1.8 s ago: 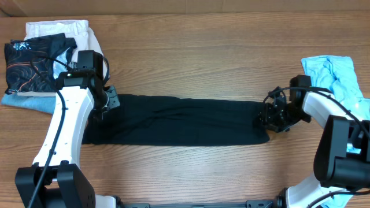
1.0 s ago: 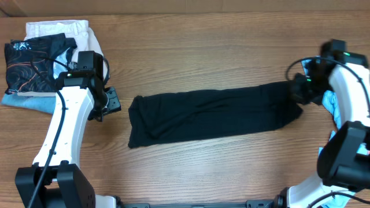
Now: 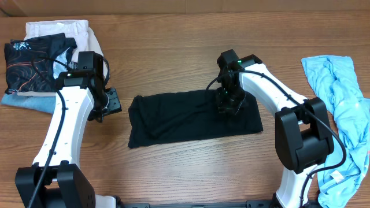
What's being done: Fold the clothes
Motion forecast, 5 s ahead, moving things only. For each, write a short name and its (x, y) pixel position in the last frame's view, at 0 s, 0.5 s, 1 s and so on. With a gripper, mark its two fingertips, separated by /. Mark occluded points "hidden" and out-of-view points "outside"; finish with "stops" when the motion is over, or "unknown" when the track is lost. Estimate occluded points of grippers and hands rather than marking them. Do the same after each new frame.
black garment: (195, 117) (195, 117) (194, 117) (194, 118) (193, 118) (193, 118) (193, 119) (193, 122) (138, 111) (138, 108) (150, 108)
robot's left gripper: (101, 114)/(115, 109) (99, 115)/(117, 109) (101, 115)/(119, 109) (101, 115)/(119, 109) (108, 113)/(130, 107) (120, 116)/(145, 115) (137, 118)/(154, 116) (149, 126)/(150, 126) (91, 106)/(92, 106) (124, 86)/(125, 85) (158, 98)/(159, 98)
robot's right gripper: (219, 113)/(228, 113) (221, 95)/(235, 93) (219, 94)/(230, 93) (206, 107)/(218, 106) (204, 102)/(220, 101) (209, 88)/(228, 86) (209, 89)/(228, 88) (210, 90)/(229, 88) (211, 89)/(231, 87) (212, 91)/(231, 89) (212, 92)/(232, 90)

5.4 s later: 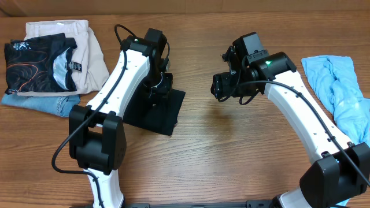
black garment: (152, 109) (156, 107) (157, 107) (157, 109) (158, 111) (164, 113) (184, 108) (188, 107) (192, 105) (196, 102) (200, 101)
robot's left gripper: (160, 98)/(166, 97) (174, 102)/(182, 101) (144, 71)/(152, 71) (132, 80)/(140, 80) (126, 94)/(132, 94) (118, 111)/(122, 110) (131, 83)/(136, 82) (163, 81)/(168, 83) (166, 94)/(170, 95) (156, 110)/(159, 110) (152, 110)/(153, 110)
robot's right gripper: (212, 93)/(232, 91) (212, 93)/(232, 91) (208, 94)/(221, 92) (172, 110)/(180, 107) (161, 126)/(170, 124) (174, 128)/(184, 125) (204, 110)/(217, 105) (189, 87)/(196, 86) (183, 105)/(187, 106) (191, 115)/(195, 115) (216, 108)/(223, 108)

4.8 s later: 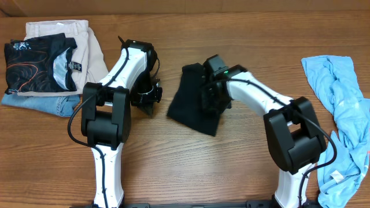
black garment: (198, 101) (201, 102) (204, 103) (203, 101) (168, 84) (96, 62) (70, 59) (45, 55) (42, 57) (38, 58) (36, 58)
robot's left gripper: (151, 115)/(152, 115) (158, 77)/(174, 77) (178, 77)/(192, 77) (199, 89)/(199, 89) (153, 62)/(153, 62) (82, 49)/(83, 49) (32, 36)/(33, 36) (23, 47)/(25, 47) outside/(27, 45) outside/(26, 29) (89, 37)/(120, 37)
robot's right gripper: (205, 109)/(211, 109) (217, 94)/(229, 93) (222, 84)/(238, 83) (223, 86)/(239, 84) (224, 87)/(239, 86) (225, 89)/(240, 88) (225, 89)/(240, 88) (225, 89)/(240, 88) (225, 89)/(240, 88) (216, 86)/(246, 84) (210, 57)/(240, 55)

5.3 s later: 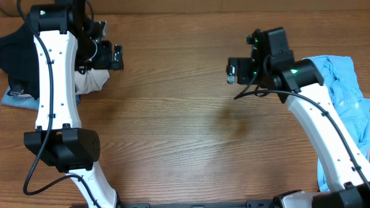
robot's left gripper: (94, 71)/(124, 68) (92, 89)/(124, 85) (86, 109)/(124, 112) (90, 142)/(125, 144) (90, 144)/(125, 146) (90, 144)/(125, 146) (90, 144)/(125, 146) (90, 144)/(125, 146) (90, 144)/(125, 146) (90, 144)/(125, 146) (92, 140)/(126, 141)
robot's right gripper: (227, 72)/(257, 72) (249, 90)/(283, 92) (258, 110)/(290, 115) (254, 111)/(285, 117) (258, 110)/(290, 118) (264, 114)/(293, 116) (260, 117)/(289, 113) (256, 120)/(286, 115) stops

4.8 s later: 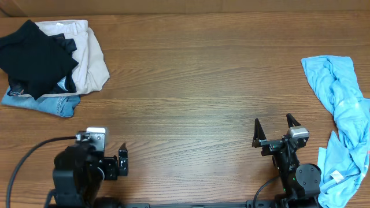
robot's left gripper: (90, 143)/(124, 145) (97, 128)/(129, 129) (98, 122)/(130, 123) stops

